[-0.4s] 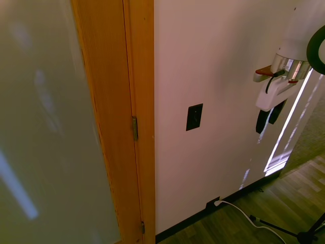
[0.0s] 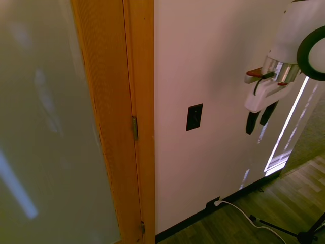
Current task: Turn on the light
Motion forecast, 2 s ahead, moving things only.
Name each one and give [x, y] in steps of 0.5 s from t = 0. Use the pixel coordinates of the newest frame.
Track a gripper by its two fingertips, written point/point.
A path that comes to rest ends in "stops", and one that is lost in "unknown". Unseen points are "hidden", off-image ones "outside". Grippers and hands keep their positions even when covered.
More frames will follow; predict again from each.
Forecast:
robot gripper: [248, 134]/[263, 125] [203, 138]/[221, 132] [195, 132]/[214, 128] [190, 128]/[208, 124] [189, 126]/[207, 123]

